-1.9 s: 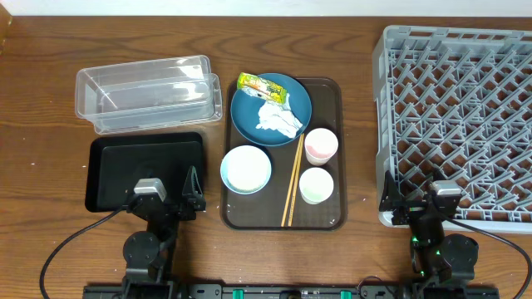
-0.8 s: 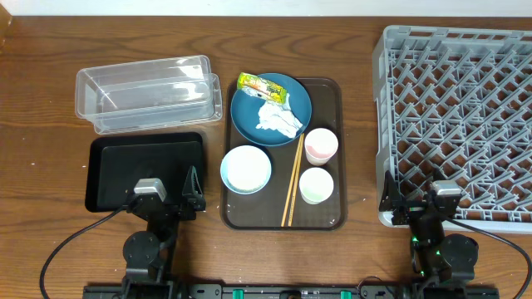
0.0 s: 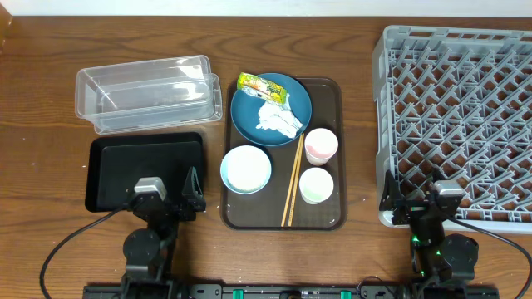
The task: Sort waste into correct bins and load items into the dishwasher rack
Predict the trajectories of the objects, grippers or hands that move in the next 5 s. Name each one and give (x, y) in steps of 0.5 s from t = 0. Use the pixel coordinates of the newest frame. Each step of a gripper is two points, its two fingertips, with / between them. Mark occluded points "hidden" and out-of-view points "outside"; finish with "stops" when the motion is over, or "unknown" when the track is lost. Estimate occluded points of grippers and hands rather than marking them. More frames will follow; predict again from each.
crumpled white napkin: (278, 118) (278, 118) (278, 118) (278, 118) (279, 119) (266, 109) (231, 82) (181, 83) hidden (172, 92) (172, 92)
yellow snack wrapper: (262, 87) (262, 87) (262, 87) (262, 87) (261, 88) (262, 96) (269, 111) (272, 115) stops
robot's left gripper: (154, 174)/(192, 169) (150, 164)/(190, 155) (157, 140)/(198, 130) (218, 89)/(255, 87) (255, 117)/(286, 120) (268, 124)/(271, 124) (221, 85)/(225, 85) (152, 70)/(171, 65) (185, 78)/(211, 74) (252, 102)/(276, 118) (259, 118)/(273, 128)
robot's right gripper: (389, 172)/(432, 171) (401, 146)/(448, 150) (393, 135)/(439, 138) stops

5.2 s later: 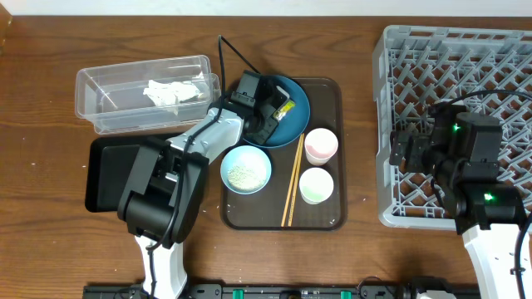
yellow snack wrapper: (274, 115) hidden (166, 62) hidden (150, 101) stops
pale green cup: (316, 185) (316, 185) (316, 185) (316, 185) (316, 186) (317, 192) (299, 141) (309, 116) (326, 106) (336, 113) (336, 111)
robot's left gripper: (265, 122)/(267, 123) (231, 85)/(232, 85) (150, 85)/(173, 83) (186, 100)/(212, 101) (270, 150)/(293, 157) (302, 186)/(310, 190) (286, 151)/(287, 151) (289, 79)/(289, 79) (318, 110)/(319, 110) (325, 115)/(325, 114) (317, 120)/(324, 118)
robot's right gripper: (391, 135)/(437, 137) (391, 135)/(437, 137) (391, 135)/(437, 137) (391, 135)/(437, 137) (391, 135)/(437, 137) (391, 135)/(437, 137) (391, 129)/(437, 131) (339, 125)/(361, 92) (336, 138)/(343, 96) (338, 130)/(340, 104) (337, 123)/(342, 102)

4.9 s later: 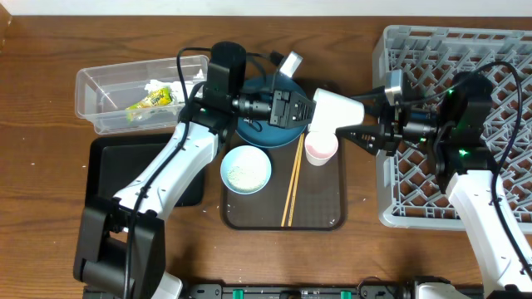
pale green cup: (336, 111) hidden hidden hidden (522, 177) (522, 177) hidden hidden hidden (522, 177) (522, 177)
pink cup: (321, 146) (321, 146) (321, 146) (321, 146) (321, 146) (321, 146) (321, 146) (315, 150) (311, 132) (307, 109) (306, 100)
robot's left gripper: (323, 115)/(327, 114) (251, 130)/(268, 129) (210, 116)/(229, 115) (210, 119)/(229, 117) (210, 118)/(229, 117) (210, 114)/(234, 113) (274, 121)/(297, 126) (303, 147)/(305, 148) (283, 97)/(283, 97) (294, 93)/(294, 93) (298, 97)/(299, 97)
robot's right gripper: (337, 127)/(341, 103) (357, 106)/(373, 99) (474, 98)/(503, 107) outside (530, 157)/outside (518, 120)/outside (436, 99)/(475, 115) (429, 100)/(469, 114) (414, 101)/(452, 106) (335, 119)/(344, 87) (309, 128)/(307, 90)

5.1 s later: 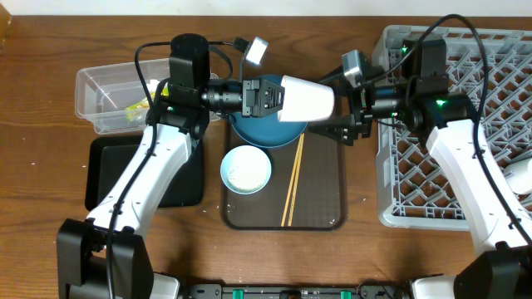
pink cup: (306, 100) (305, 100) (369, 98) (493, 98) hidden (521, 136) stops
light blue bowl: (245, 169) (245, 169) (245, 169) (245, 169) (245, 169) (245, 169) (245, 169) (245, 169) (245, 169) (237, 166) (211, 153)
white rice: (246, 171) (246, 171) (246, 171) (246, 171) (246, 171) (246, 171) (246, 171) (246, 171) (246, 171) (237, 169) (211, 156)
robot's left gripper: (298, 97)/(299, 97) (298, 98)/(299, 98) (264, 118)/(280, 114) (204, 118)/(229, 114) (199, 119)/(224, 115) (198, 120)/(224, 116) (197, 121)/(224, 116) (212, 136)/(239, 134) (259, 171)/(281, 175) (268, 179)/(269, 179) (239, 155)/(240, 155)
robot's right gripper: (309, 127)/(307, 90) (309, 115)/(308, 94) (340, 95)/(352, 86) (500, 97)/(523, 106) outside (514, 118)/outside (515, 88)/outside (395, 82)/(434, 88) (378, 91)/(420, 93) stops

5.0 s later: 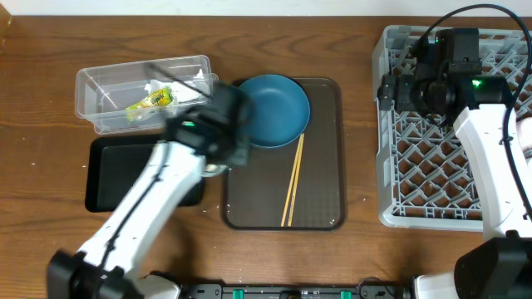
light blue bowl: (209, 152) (176, 146) (166, 148) (164, 150) (163, 151) (170, 148) (204, 153) (247, 166) (269, 172) (274, 173) (274, 174)
white rice: (209, 155) (175, 158) (158, 178) (158, 182) (158, 182) (159, 181) (157, 178) stops
robot's left gripper: (234, 152)/(235, 152) (188, 140)/(188, 140) (162, 138)/(162, 138) (160, 137)/(160, 136) (162, 140)/(162, 140) (162, 137)/(162, 137) (220, 148)/(220, 148) (275, 172)/(276, 172) (285, 173)/(303, 175) (210, 159)/(236, 153) (171, 168)/(197, 156)
robot's right gripper: (379, 93)/(421, 95) (379, 95)/(421, 96) (379, 95)/(421, 97) (379, 96)/(421, 98) (379, 96)/(421, 98) (379, 98)/(421, 99) (379, 98)/(421, 99) (379, 99)/(421, 100) (378, 98)/(420, 99) (347, 107)/(384, 104) (290, 150)/(315, 140)

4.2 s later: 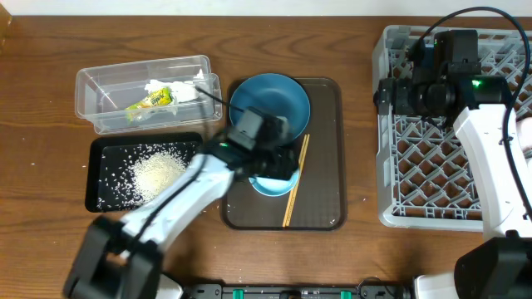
robot's left gripper: (272, 163)/(295, 164) (179, 166)/(205, 156) (171, 168)/(197, 156) stops
robot's right gripper: (373, 98)/(415, 99) (316, 123)/(347, 114) (285, 165)/(307, 156) (292, 175)/(293, 174) (339, 116)/(339, 116) (517, 48)/(517, 48) outside outside outside outside (494, 67)/outside

